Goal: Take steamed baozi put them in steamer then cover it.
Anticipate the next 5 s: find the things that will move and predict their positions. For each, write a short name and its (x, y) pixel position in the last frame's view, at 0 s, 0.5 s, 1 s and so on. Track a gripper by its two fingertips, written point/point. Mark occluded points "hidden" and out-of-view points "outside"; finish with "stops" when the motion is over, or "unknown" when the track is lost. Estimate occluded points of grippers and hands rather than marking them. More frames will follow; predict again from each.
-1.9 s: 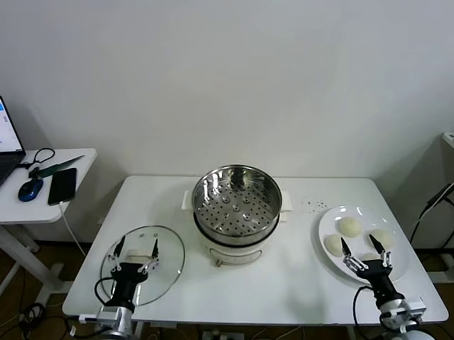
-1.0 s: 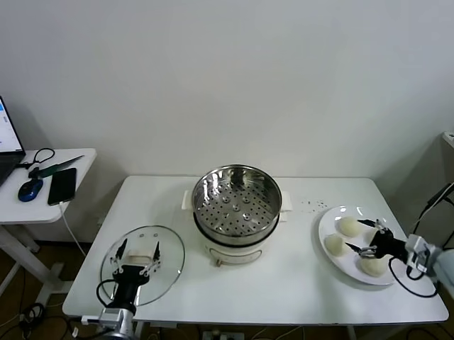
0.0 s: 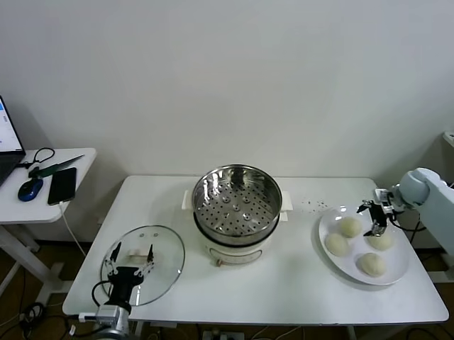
white baozi: (350, 227) (349, 227) (349, 227) (343, 212) (315, 175) (269, 158) (241, 172) (238, 188) stops
robot's left gripper: (121, 243)/(151, 245) (121, 244)/(151, 246) (119, 247)/(150, 249) (117, 250)/(148, 251) (118, 250)/(149, 252) (117, 253)/(149, 255) (114, 255)/(145, 256) (111, 253)/(143, 254) (112, 254)/(144, 254) (117, 251)/(148, 252) (120, 248)/(151, 249)
robot's right gripper: (358, 215)/(363, 238) (349, 216)/(356, 238) (348, 219)/(355, 238) (342, 202)/(350, 220) (303, 156)/(318, 172) (246, 151)/(267, 159) (229, 176)/(251, 177) (227, 189)/(249, 190) (227, 185)/(252, 187) (258, 160)/(283, 172) (322, 185)/(334, 209)

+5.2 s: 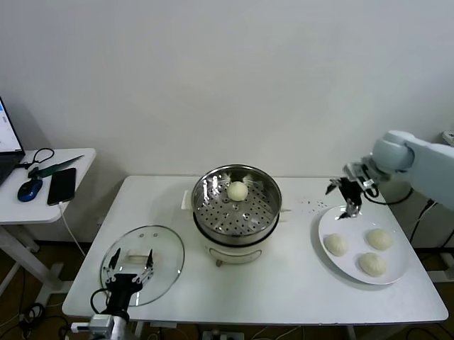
white baozi: (336, 244) (336, 244) (336, 244) (336, 243) (321, 218) (296, 179) (247, 175) (229, 187) (221, 201) (216, 209) (216, 209)
robot's left gripper: (120, 249)/(151, 250) (119, 250)/(150, 251) (119, 252)/(151, 253) (119, 253)/(150, 254) (121, 252)/(152, 253) (124, 247)/(156, 249) (129, 249)/(160, 252) (126, 248)/(157, 250) (125, 250)/(157, 252) stops
robot's right gripper: (334, 205)/(343, 229) (342, 232)/(348, 256) (336, 234)/(341, 257) (337, 235)/(341, 255) (331, 206)/(335, 225) (293, 165)/(296, 185) (238, 169)/(241, 188) (218, 194)/(222, 213) (216, 198)/(220, 221) (248, 180)/(255, 203) (319, 196)/(330, 221)

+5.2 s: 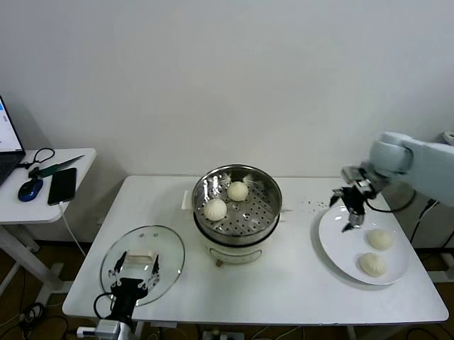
white baozi: (372, 264) (372, 264) (371, 264) (364, 257) (330, 221) (296, 186) (257, 197) (242, 218) (240, 224) stops
robot's left gripper: (126, 252)/(157, 255) (127, 255)/(158, 258) (127, 257)/(158, 260) (127, 258)/(158, 261) (128, 258)/(159, 261) (125, 256)/(157, 260) (120, 258)/(152, 261) (118, 259)/(150, 262) (117, 260)/(149, 262) (115, 260)/(147, 263) (118, 256)/(150, 259)
robot's right gripper: (340, 215)/(351, 240) (367, 245)/(379, 271) (369, 252)/(381, 278) (369, 254)/(378, 274) (343, 208)/(357, 226) (284, 173)/(304, 184) (241, 197)/(264, 200) (229, 221)/(252, 221) (225, 224)/(253, 223) (246, 191)/(274, 196) (321, 186)/(341, 206)

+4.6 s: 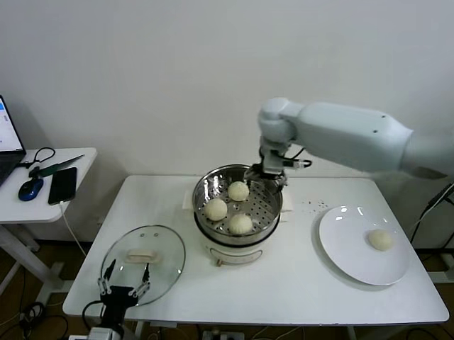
white baozi: (380, 239) (380, 239) (380, 239) (380, 239) (380, 239) (378, 236) (351, 199) (300, 173) (261, 180) (259, 198) (261, 205)
robot's left gripper: (116, 260)/(148, 263) (119, 255)/(151, 258) (118, 257)/(150, 260) (120, 257)/(152, 261) (123, 256)/(154, 260) (123, 258)/(154, 261) (127, 256)/(158, 260) (135, 251)/(166, 255) (133, 247)/(164, 252) stops
robot's right gripper: (258, 183)/(286, 191) (333, 193)/(351, 215) (370, 222)/(383, 246) (382, 229)/(392, 252) (378, 228)/(387, 251) (378, 229)/(385, 248) (348, 188)/(352, 206) (295, 161)/(298, 179) (259, 176)/(263, 194) (261, 192)/(265, 211) (261, 194)/(266, 216)

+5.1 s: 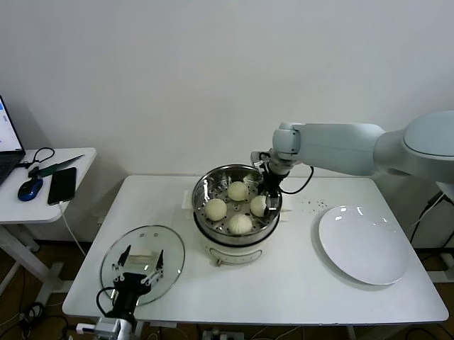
glass lid with white handle: (143, 265) (143, 265) (143, 265) (143, 265) (143, 265) (143, 265) (143, 265) (143, 265) (143, 265) (138, 263) (123, 249)
robot's left gripper: (130, 246)/(162, 250) (128, 247)/(159, 251) (124, 242)/(156, 246) (121, 241)/(154, 246) (133, 232)/(155, 250) (144, 245)/(149, 265) (136, 239)/(140, 258) (136, 232)/(142, 249) (140, 236)/(144, 246) (139, 240)/(140, 241) (123, 229)/(124, 231)
robot's right gripper: (262, 193)/(267, 215) (269, 174)/(273, 196) (275, 157)/(271, 181) (291, 163)/(276, 183) (328, 176)/(306, 190) (346, 201)/(323, 211) (350, 209)/(326, 218) (348, 211)/(326, 221) (347, 212)/(325, 221) (346, 209)/(324, 219) (347, 207)/(325, 216)

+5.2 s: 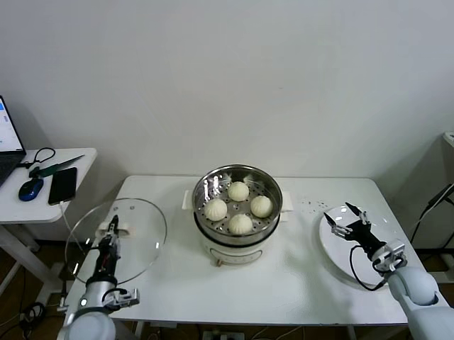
glass lid with white handle: (116, 242) (135, 212) (179, 199) (218, 196) (236, 199) stops
robot's left gripper: (117, 218)/(117, 219) (131, 186)/(132, 188) (177, 170)/(178, 172) (221, 168)/(221, 169) (240, 172)/(240, 174) (242, 174)/(242, 176) (240, 174)/(240, 176) (239, 174)/(239, 177) (237, 168)/(238, 184) (221, 171)/(226, 193) (177, 169)/(195, 189)
robot's right gripper: (346, 206)/(324, 216) (344, 204)/(322, 214) (349, 206)/(327, 216) (352, 210)/(330, 220) (354, 213)/(332, 223) (356, 214)/(334, 224) (356, 216)/(334, 226) (358, 216)/(336, 226) (359, 215)/(337, 225) (360, 214)/(338, 223) (365, 212)/(341, 220)

